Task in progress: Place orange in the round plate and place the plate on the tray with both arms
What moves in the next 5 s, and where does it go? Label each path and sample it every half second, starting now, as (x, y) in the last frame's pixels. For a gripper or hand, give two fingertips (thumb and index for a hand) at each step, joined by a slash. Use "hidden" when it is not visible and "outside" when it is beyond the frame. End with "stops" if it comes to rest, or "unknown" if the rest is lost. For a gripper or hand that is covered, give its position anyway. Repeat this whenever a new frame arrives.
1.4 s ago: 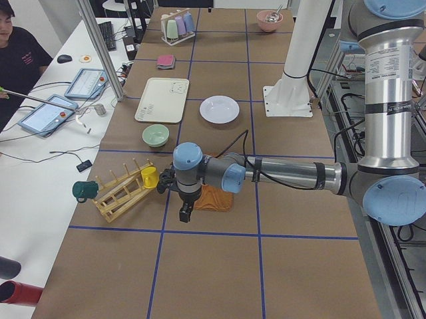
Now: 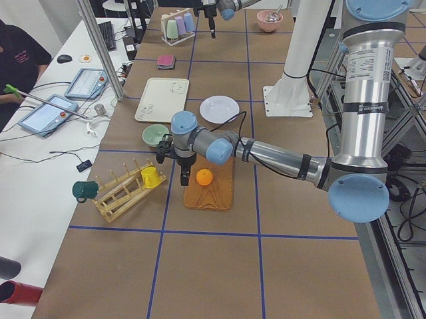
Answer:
orange: (204, 177) (204, 177) (204, 177) (204, 177) (204, 176) (206, 153) (208, 130) (211, 112) (217, 109) (217, 112) (217, 113)
left gripper: (184, 185)/(186, 181) (190, 182)/(191, 178) (195, 182)/(196, 176) (199, 183)/(200, 177) (204, 184)/(204, 176) (206, 160)/(207, 152) (209, 136)/(209, 129) (212, 117)/(212, 110) (218, 114)/(218, 108) (216, 112)/(217, 106) (215, 112)/(215, 106)
right gripper: (214, 38)/(213, 36) (216, 52)/(216, 49) (218, 58)/(218, 55) (220, 60)/(220, 57) (222, 63)/(222, 59) (222, 69)/(222, 66) (223, 76)/(223, 73) (224, 82)/(224, 79) (225, 85)/(225, 82) (227, 89)/(227, 86) (226, 93)/(226, 90)

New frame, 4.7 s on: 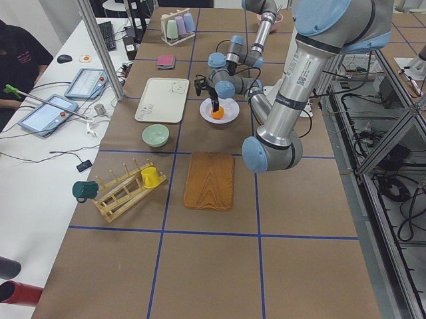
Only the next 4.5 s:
orange: (217, 113) (217, 113) (217, 113) (198, 103) (179, 94) (164, 91) (159, 95) stops
white round plate: (220, 110) (220, 110) (219, 109) (201, 100) (183, 91) (169, 87) (164, 91) stops
left gripper: (216, 112)/(216, 106) (214, 112)/(215, 106) (213, 113)/(213, 107) (201, 121)/(202, 116) (190, 130)/(191, 125) (182, 136)/(184, 131) (180, 139)/(182, 134) (178, 144)/(180, 139) (175, 160)/(179, 156) (173, 176)/(177, 172)
right gripper: (227, 90)/(227, 87) (225, 94)/(225, 91) (223, 97)/(223, 94) (209, 88)/(208, 86) (194, 80)/(193, 77) (184, 76)/(183, 74) (179, 76)/(178, 73) (180, 69)/(178, 66) (187, 57)/(186, 55) (195, 46)/(194, 43)
person's hand: (17, 102)/(20, 106) (17, 102)/(20, 106) (17, 102)/(20, 106) (17, 102)/(20, 106) (17, 102)/(20, 106) (17, 102)/(20, 106) (18, 102)/(19, 107) (18, 101)/(18, 107) (16, 96)/(19, 102) (15, 91)/(21, 97)

